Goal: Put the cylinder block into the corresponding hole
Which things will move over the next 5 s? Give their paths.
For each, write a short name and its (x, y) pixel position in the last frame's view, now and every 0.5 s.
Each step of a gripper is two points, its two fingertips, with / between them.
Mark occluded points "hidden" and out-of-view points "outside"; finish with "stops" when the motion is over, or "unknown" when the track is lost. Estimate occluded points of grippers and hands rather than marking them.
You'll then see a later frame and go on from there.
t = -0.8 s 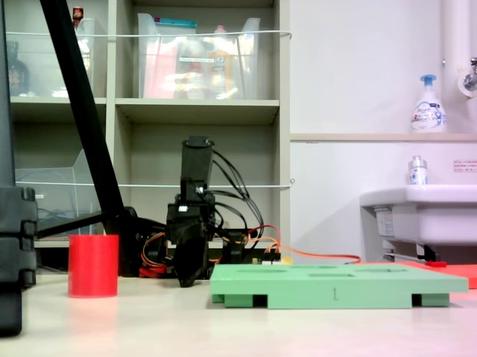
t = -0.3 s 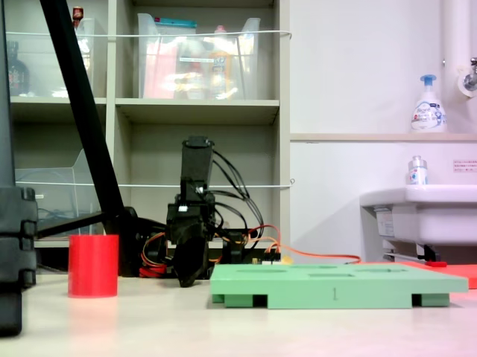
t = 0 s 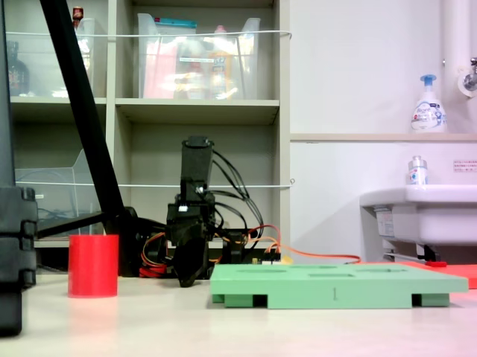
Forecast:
red cylinder block: (93, 266) (93, 266) (93, 266) (93, 266) (94, 266) (97, 265) (100, 264) (150, 231) (231, 177) (256, 216) (264, 236)
black robot gripper: (184, 286)/(188, 286) (158, 234)/(161, 237) (131, 210)/(136, 213) (101, 224)/(127, 230) (81, 235)/(132, 245) (81, 241)/(127, 250) (81, 247)/(123, 255) (126, 221)/(173, 225) (201, 173)/(260, 173) (227, 199)/(285, 207) (242, 216)/(289, 221)

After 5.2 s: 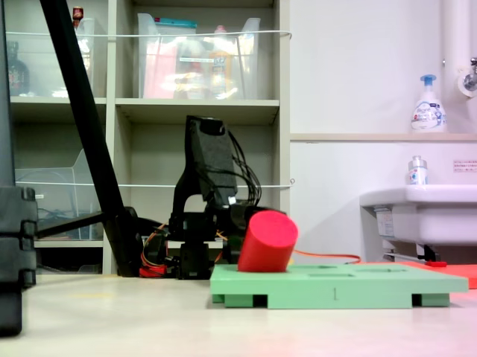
red cylinder block: (268, 244) (271, 245) (266, 245) (265, 245) (264, 245) (258, 239) (257, 230) (261, 256) (262, 264) stops
black robot gripper: (247, 222)/(291, 226) (244, 218)/(292, 225) (228, 245)/(288, 232) (224, 249)/(295, 247) (228, 255)/(294, 255) (226, 238)/(287, 237) (228, 216)/(287, 225) (232, 246)/(290, 251) (215, 226)/(284, 236) (187, 202)/(243, 227) (175, 230)/(190, 255)

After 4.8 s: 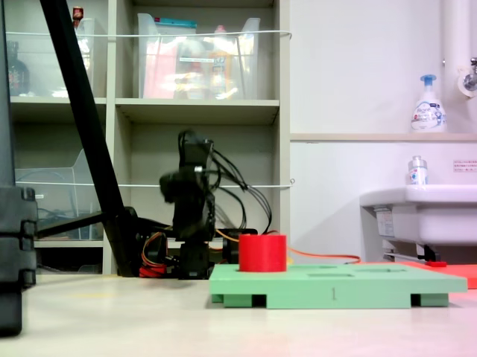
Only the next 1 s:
black robot gripper: (165, 193)/(187, 235) (190, 286)/(195, 286) (190, 286)/(194, 286)

